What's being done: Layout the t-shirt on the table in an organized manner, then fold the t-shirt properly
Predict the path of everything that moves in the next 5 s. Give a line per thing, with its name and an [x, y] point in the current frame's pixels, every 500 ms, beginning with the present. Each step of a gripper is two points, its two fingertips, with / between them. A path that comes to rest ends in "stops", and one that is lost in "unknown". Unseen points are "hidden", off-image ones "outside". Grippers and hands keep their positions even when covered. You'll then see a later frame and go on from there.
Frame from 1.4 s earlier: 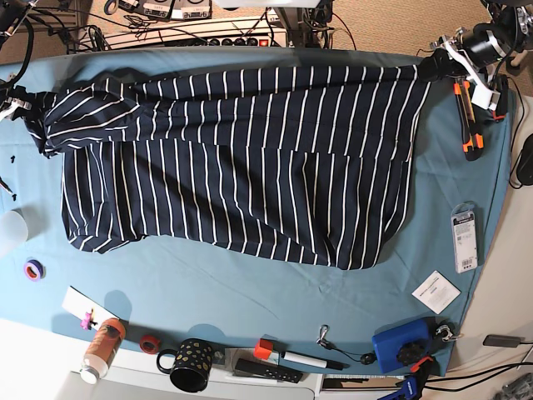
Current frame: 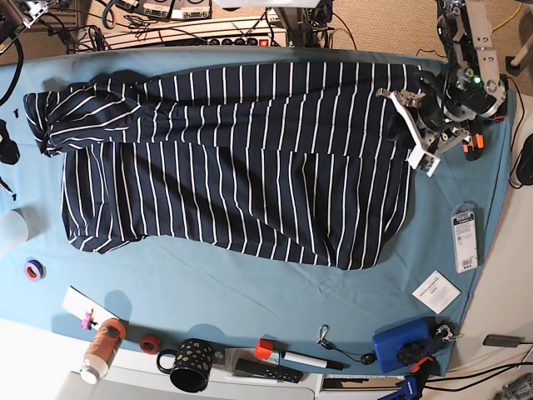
robot's left gripper: [405, 148]/[390, 141] [397, 149]/[388, 145] [393, 160]/[392, 160] [410, 157]/[397, 153] [414, 160]/[401, 156] stops
robot's right gripper: [21, 155]/[17, 153] [21, 155]/[17, 153] [21, 155]/[17, 153] [18, 167]/[13, 164] [80, 230]/[72, 230] [106, 209]/[106, 210] [96, 204]/[96, 204] [72, 179]/[57, 180] [78, 208]/[66, 204] [82, 204]/[81, 203] [92, 190]/[90, 190]

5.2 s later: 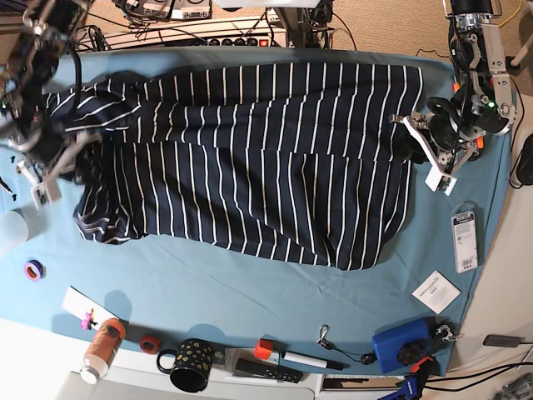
robot's left gripper: [413, 163]/[400, 159] [413, 166]/[400, 162] [413, 167]/[400, 164] [413, 168]/[400, 165] [407, 167]/[394, 164] [400, 165]/[387, 162] stops
robot's right gripper: [94, 172]/[92, 173] [130, 132]/[129, 133] [112, 148]/[100, 152] [82, 214]/[73, 210] [123, 213]/[122, 213] [104, 271]/[103, 272] [111, 254]/[110, 254] [127, 157]/[115, 164] [143, 168]/[132, 175] [123, 195]/[111, 200] [134, 186]/[132, 187]

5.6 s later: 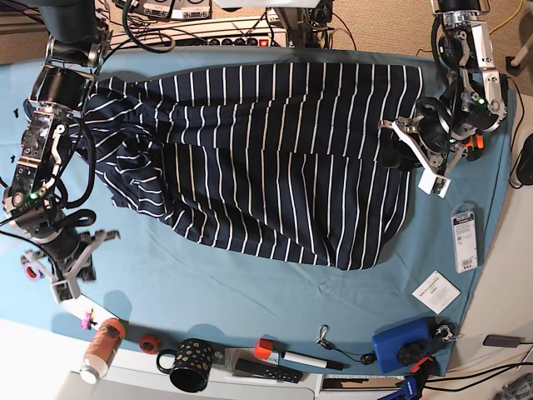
navy white-striped t-shirt: [250, 153] [250, 153] [250, 153] [250, 153] [245, 158] [243, 158] [243, 158] [243, 158] [244, 161] [244, 170] [244, 170]
robot's left gripper: [401, 172]/[388, 168] [401, 172]/[388, 168] [401, 172]/[388, 168] [401, 172]/[388, 168] [401, 172]/[388, 168] [399, 234]/[385, 231] [385, 276]/[370, 271] [377, 260]/[363, 257] [393, 275]/[392, 275] [410, 287]/[409, 287] [405, 297]/[388, 295]
robot's right gripper: [95, 269]/[94, 269] [129, 234]/[116, 238] [136, 164]/[124, 168] [153, 161]/[152, 162] [118, 241]/[117, 242] [91, 250]/[90, 251] [91, 251]/[90, 251] [91, 250]/[90, 250] [86, 251]/[85, 251] [75, 255]/[74, 255] [79, 244]/[78, 243]

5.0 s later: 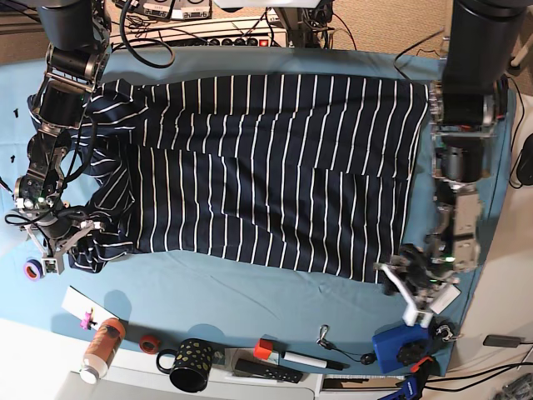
navy white-striped t-shirt: [244, 170] [244, 170] [244, 172] [241, 181] [240, 180] [239, 179] [236, 157] [237, 145] [236, 141] [234, 138] [232, 137]
robot's left gripper: [405, 297]/[388, 295] [400, 277]/[381, 276] [393, 287]/[392, 287] [414, 292]/[414, 292] [396, 296]/[396, 296] [411, 293]/[410, 293] [423, 222]/[423, 222] [425, 186]/[424, 186] [423, 172]/[422, 172] [419, 146]/[418, 146] [434, 148]/[417, 143]
robot's right gripper: [79, 244]/[78, 243] [80, 238]/[78, 238] [78, 246]/[76, 246] [65, 262]/[64, 262] [67, 261]/[66, 261] [59, 250]/[58, 250] [61, 229]/[60, 229] [46, 172]/[45, 172] [34, 152]/[33, 151] [35, 128]/[34, 127] [47, 119]/[38, 118]

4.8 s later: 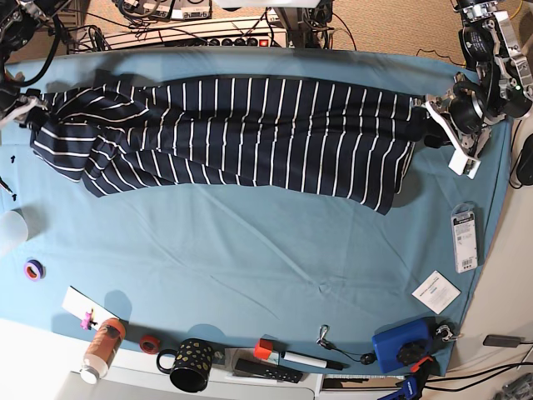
navy white-striped t-shirt: [232, 137] [232, 137] [232, 137] [232, 137] [232, 137] [232, 137] [232, 137] [233, 136] [241, 141] [255, 146] [245, 147]
robot's left gripper: [428, 148]/[411, 142] [444, 167]/[418, 159] [412, 165]/[386, 159] [395, 152]/[373, 150] [392, 151]/[374, 149] [427, 169]/[397, 163] [415, 150]/[389, 148] [385, 152]/[369, 151] [400, 167]/[397, 166] [442, 191]/[439, 190] [366, 165]/[362, 163]

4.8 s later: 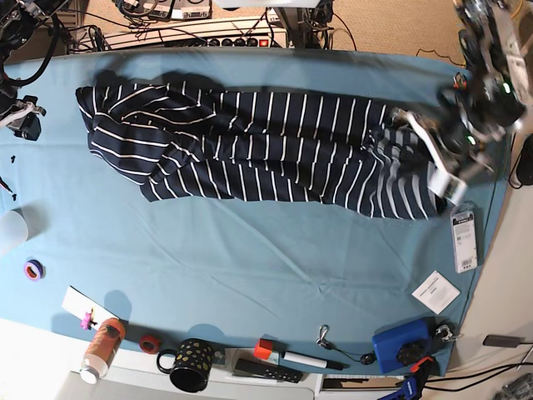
navy white-striped t-shirt: [263, 149] [224, 145] [220, 144] [220, 144] [220, 144] [220, 144] [219, 144] [219, 144] [218, 143] [219, 143] [222, 144]
robot's left gripper: [411, 177]/[407, 176] [317, 167]/[313, 165] [260, 165]/[256, 163] [231, 177]/[208, 161] [282, 170]/[256, 156] [273, 141]/[253, 129] [316, 166]/[294, 156] [357, 182]/[334, 176] [353, 184]/[329, 178] [353, 184]/[329, 178] [346, 186]/[322, 180]
robot's right gripper: [42, 130]/[34, 128] [42, 130]/[34, 128] [42, 130]/[34, 128] [41, 133]/[32, 131] [40, 134]/[32, 132] [41, 133]/[32, 132] [46, 138]/[38, 137] [59, 142]/[48, 142] [61, 138]/[45, 138] [107, 146]/[101, 144] [138, 133]/[125, 135]

